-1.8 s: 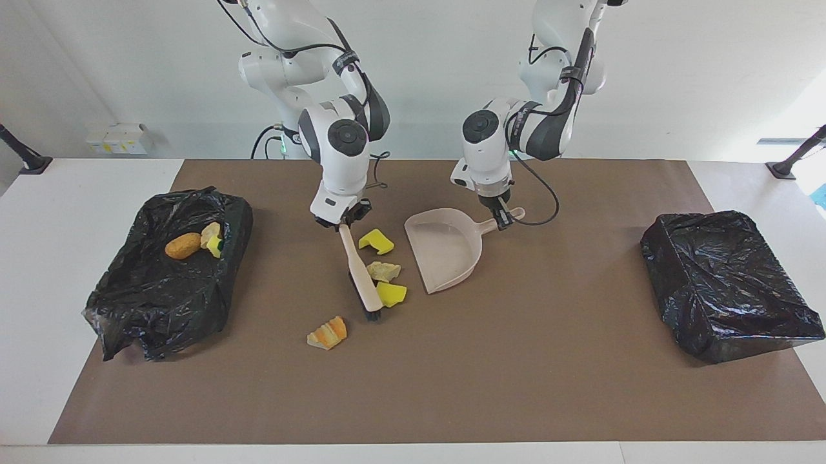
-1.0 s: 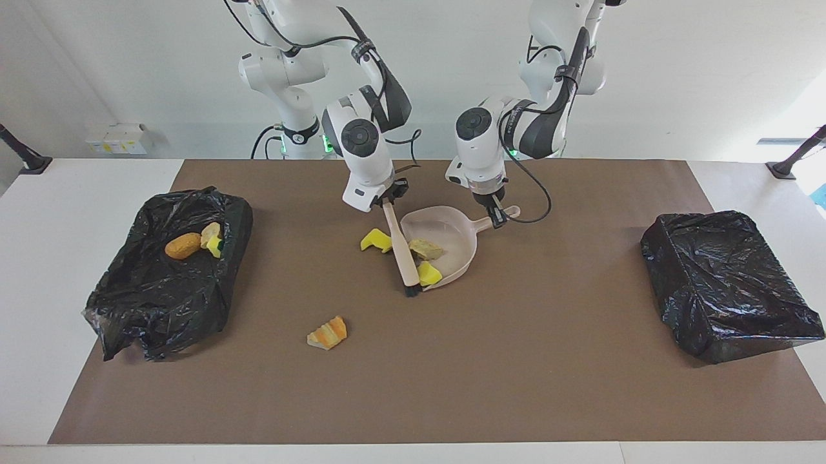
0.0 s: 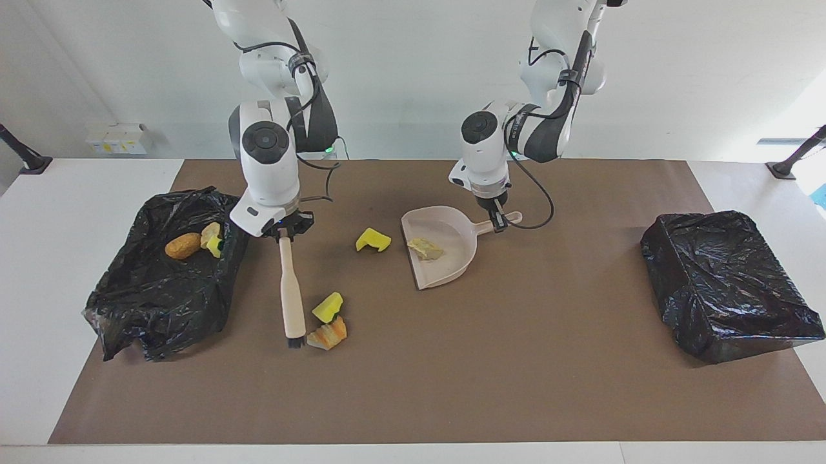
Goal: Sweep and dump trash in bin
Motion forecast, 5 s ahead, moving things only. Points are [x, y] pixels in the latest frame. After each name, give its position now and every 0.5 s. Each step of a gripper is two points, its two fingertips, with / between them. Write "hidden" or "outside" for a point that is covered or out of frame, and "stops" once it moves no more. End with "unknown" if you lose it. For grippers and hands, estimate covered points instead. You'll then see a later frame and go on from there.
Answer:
beige hand brush: [290, 290] [295, 315] [306, 323] [339, 288] [347, 266] [359, 251] [398, 237] [418, 226] [383, 224] [336, 262] [353, 278]
notched yellow sponge piece: [373, 240] [373, 240] [373, 240] [373, 240] [373, 240] [383, 236] [396, 233] [403, 238] [403, 240] stops
yellow and green sponge piece: [328, 307] [328, 307] [328, 307] [355, 277] [369, 261] [378, 257] [411, 254] [427, 251] stops
pale crumpled food scrap: [425, 249] [425, 249] [428, 250] [432, 253] [434, 254] [434, 254] [437, 254] [451, 259] stops
orange striped croissant piece: [328, 334] [328, 334] [331, 332] [363, 309] [376, 299] [376, 299] [381, 302] [381, 302] [381, 302] [381, 302] [388, 295]
robot's right gripper: [279, 241]/[290, 240] [276, 269]/[287, 267] [287, 274]/[297, 271] [337, 225]/[346, 224] [333, 213]/[343, 213] [351, 205]/[360, 205] [399, 196]/[408, 196] [428, 186]/[437, 185] [389, 172]/[398, 172] [309, 212]/[320, 210] [324, 250]/[334, 247]

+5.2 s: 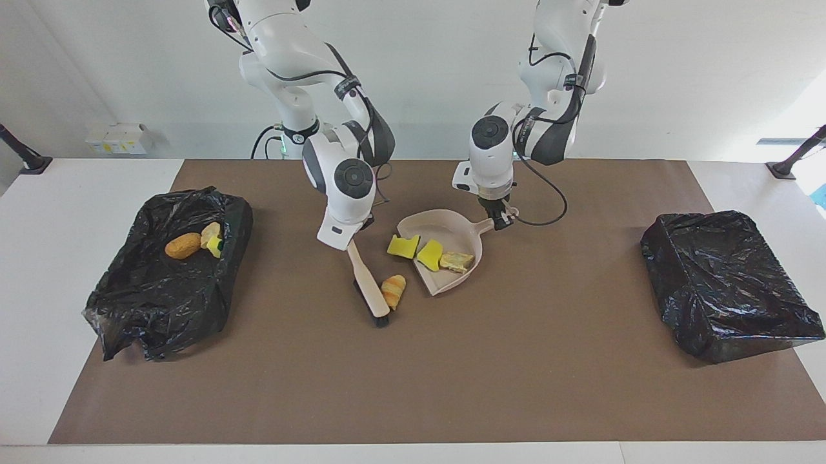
beige hand brush: [368, 280] [390, 248] [408, 237] [415, 230] [403, 228] [388, 207] [402, 197] [408, 201] [414, 207] [439, 209] [446, 200]
beige dustpan: [444, 246] [452, 243] [446, 246] [443, 247] [452, 244] [484, 237] [508, 215] [510, 212] [501, 213] [479, 221] [474, 220]
notched yellow sponge piece: [403, 246] [417, 239] [425, 226] [430, 217] [435, 215] [462, 207] [483, 192] [488, 190] [479, 192] [471, 197] [470, 195]
yellow and green sponge piece: [430, 255] [445, 243] [451, 221] [451, 209] [443, 212] [445, 213] [445, 213] [445, 213] [445, 213] [457, 213] [461, 204]
pale crumpled food scrap: [456, 262] [466, 253] [460, 246] [457, 240] [466, 237] [499, 228] [522, 206] [524, 202] [515, 207] [491, 217] [486, 218]
orange striped croissant piece: [392, 291] [416, 269] [430, 256] [439, 247] [446, 244] [478, 236] [502, 213] [506, 210] [496, 214] [474, 222] [468, 221]
robot's left gripper: [491, 221]/[497, 229] [501, 209]/[507, 217] [497, 220]/[502, 229] [492, 229]/[496, 238] [503, 225]/[508, 235] [540, 212]/[545, 222] [560, 187]/[565, 195] [553, 191]/[557, 199] [532, 200]/[536, 208] [524, 212]/[526, 220] [525, 214]/[527, 223]
robot's right gripper: [340, 237]/[349, 234] [373, 202]/[382, 199] [400, 197]/[409, 195] [408, 188]/[417, 186] [391, 184]/[400, 182] [390, 159]/[400, 159] [407, 155]/[416, 155] [417, 166]/[426, 166] [445, 172]/[453, 172] [454, 170]/[462, 170] [456, 158]/[465, 158]

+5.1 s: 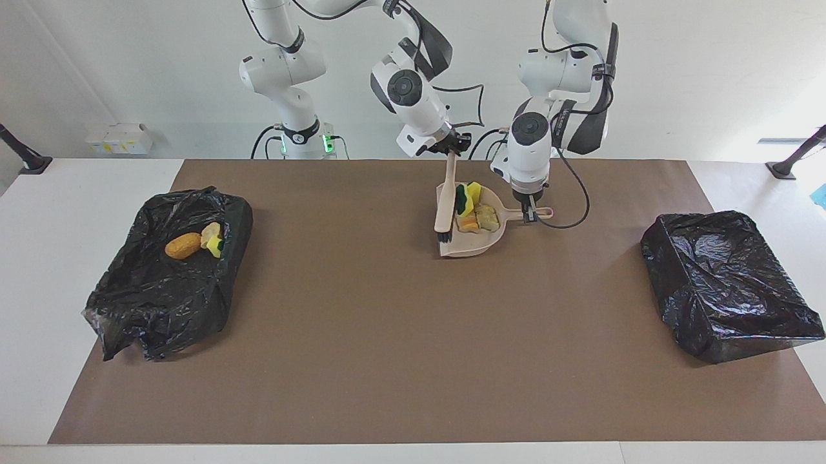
beige hand brush: [447, 197] [435, 190] [431, 183] [412, 188] [415, 191] [421, 196] stops
beige dustpan: [474, 219] [476, 217] [477, 217] [513, 226] [567, 237] [645, 241] [715, 237] [758, 248] [786, 248] [803, 243] [808, 240]
notched yellow sponge piece: [471, 193] [465, 190] [467, 189] [500, 196] [549, 205] [621, 206] [685, 202] [720, 218] [726, 225] [722, 227] [724, 233]
yellow and green sponge piece: [462, 201] [452, 201] [452, 202] [485, 210] [538, 229] [617, 236] [690, 232] [721, 249] [727, 265] [727, 275] [727, 275]
pale crumpled food scrap: [487, 218] [488, 217] [490, 217] [527, 225] [581, 235] [659, 238] [729, 233] [775, 242] [776, 248] [760, 250] [742, 245]
orange striped croissant piece: [467, 220] [468, 217] [471, 217] [506, 227] [560, 239] [639, 243] [711, 240] [748, 250] [747, 259] [736, 264] [737, 265]
robot's left gripper: [525, 214]/[526, 223] [526, 214]/[528, 224] [532, 216]/[533, 225] [572, 222]/[575, 232] [632, 235]/[636, 246] [722, 229]/[729, 241] [798, 220]/[807, 231] outside outside outside outside
robot's right gripper: [451, 155]/[460, 154] [436, 145]/[445, 145] [423, 136]/[433, 135] [407, 141]/[416, 141] [417, 150]/[426, 151] [417, 160]/[426, 160] [417, 162]/[426, 161] [408, 162]/[432, 161] [395, 177]/[426, 175] [342, 208]/[376, 213] [308, 224]/[345, 230]

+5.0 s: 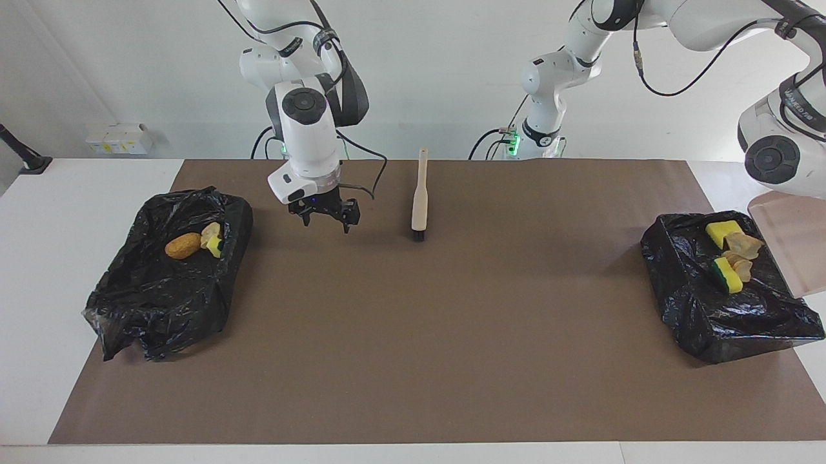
beige dustpan: [808, 240] [813, 237] [742, 245] [656, 255] [573, 265] [513, 281] [461, 295] [441, 308] [430, 309] [419, 308] [419, 308]
pale crumpled food scrap: [743, 246] [710, 229] stops
robot's left gripper: outside outside outside [720, 214]/[729, 225] [625, 213]/[636, 222] [540, 223]/[552, 229] [463, 236]/[475, 238] [432, 257]/[445, 258] [423, 254]/[434, 255] [417, 253]/[446, 254] [477, 263]/[513, 261]
robot's right gripper: [309, 224]/[346, 230] [286, 212]/[326, 220] [218, 182]/[264, 189] [158, 150]/[206, 156] [153, 156]/[199, 161] [156, 148]/[202, 153] [169, 150]/[215, 152] stops

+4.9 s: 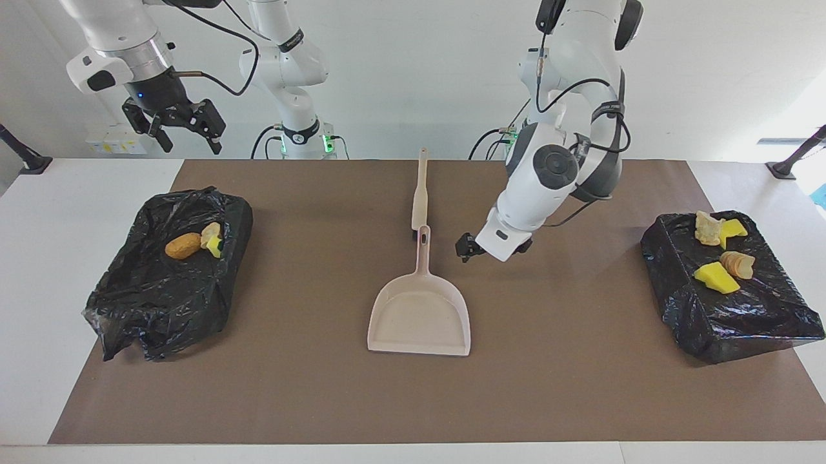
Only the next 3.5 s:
robot's left gripper: [463, 260]/[499, 258] [540, 262]/[578, 263] [604, 224]/[646, 230] [618, 197]/[661, 202] [624, 184]/[668, 188] [624, 179]/[670, 184] [632, 167]/[677, 170] [630, 165]/[675, 169]

